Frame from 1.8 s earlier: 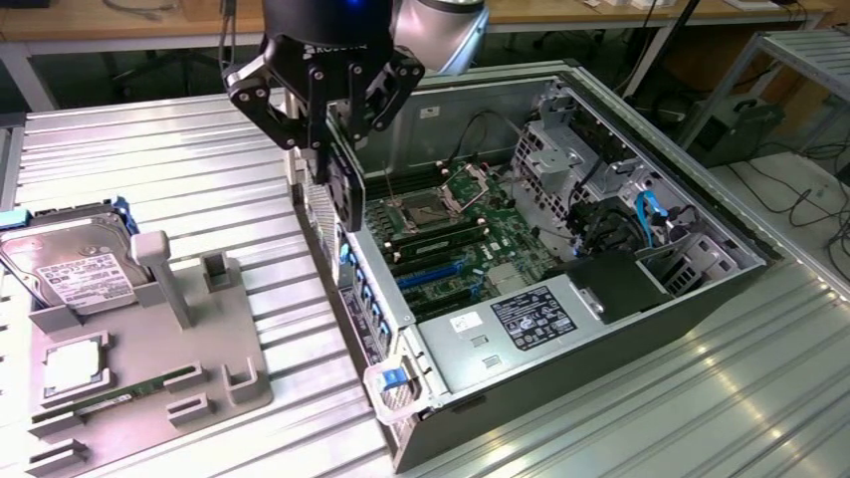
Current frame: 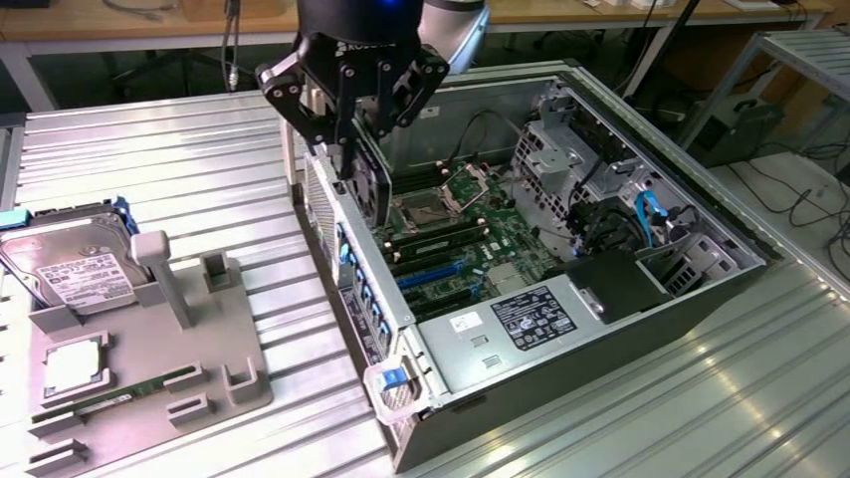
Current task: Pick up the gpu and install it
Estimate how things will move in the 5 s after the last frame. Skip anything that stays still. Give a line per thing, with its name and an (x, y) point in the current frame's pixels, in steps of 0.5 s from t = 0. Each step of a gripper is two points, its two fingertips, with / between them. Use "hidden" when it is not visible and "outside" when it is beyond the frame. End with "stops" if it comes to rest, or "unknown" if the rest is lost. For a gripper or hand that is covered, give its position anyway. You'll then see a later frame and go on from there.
graphics card with black fan: (359, 158) (366, 156) (374, 155) (381, 153) (389, 152) (397, 150) (404, 149) (412, 147) (418, 146) (425, 145) (432, 143)
gripper: (367, 167)/(346, 172) (374, 166)/(354, 171) (380, 165)/(360, 169) (385, 164)/(366, 168) (393, 162)/(374, 167) (401, 161)/(382, 165) (410, 159)/(391, 164) (416, 158)/(398, 162) (422, 157)/(404, 161) (429, 155)/(411, 160) (436, 154)/(418, 158)

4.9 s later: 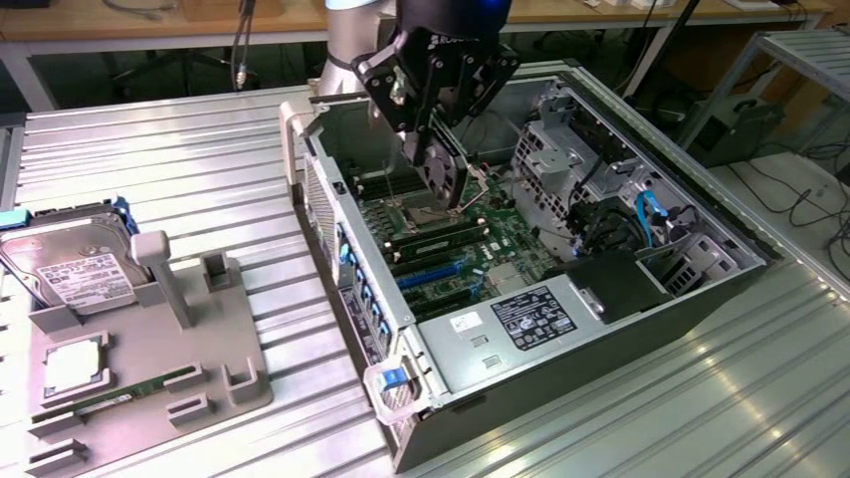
graphics card with black fan: (430, 143) (439, 141) (446, 140) (456, 138) (465, 136) (471, 135) (479, 133) (487, 131) (495, 129) (502, 128) (510, 126)
gripper: (435, 154)/(417, 159) (442, 153)/(425, 157) (449, 152)/(432, 156) (456, 150)/(439, 154) (466, 149)/(450, 153) (474, 147)/(458, 151) (483, 146)/(467, 149) (491, 144)/(475, 148) (498, 143)/(482, 146) (505, 141)/(490, 145) (512, 140)/(497, 144)

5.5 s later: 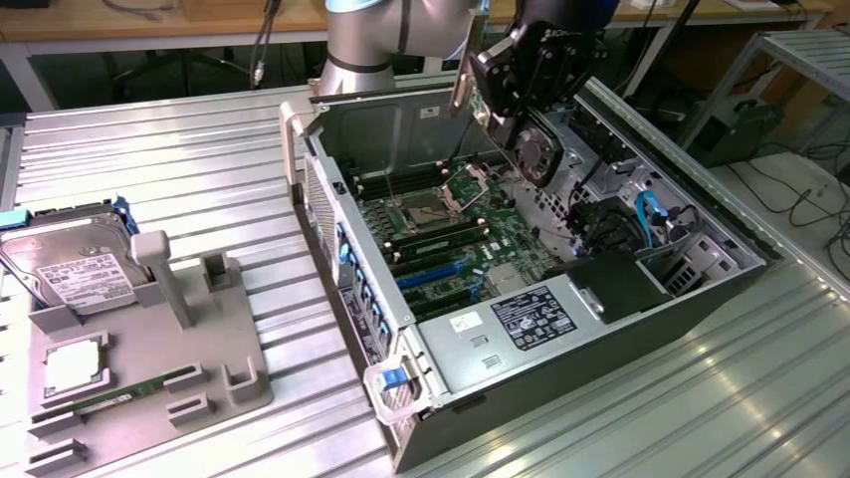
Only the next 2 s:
graphics card with black fan: (518, 125) (529, 123) (538, 121) stops
gripper: (521, 139)/(506, 142) (533, 136)/(518, 140) (542, 135)/(527, 138) stops

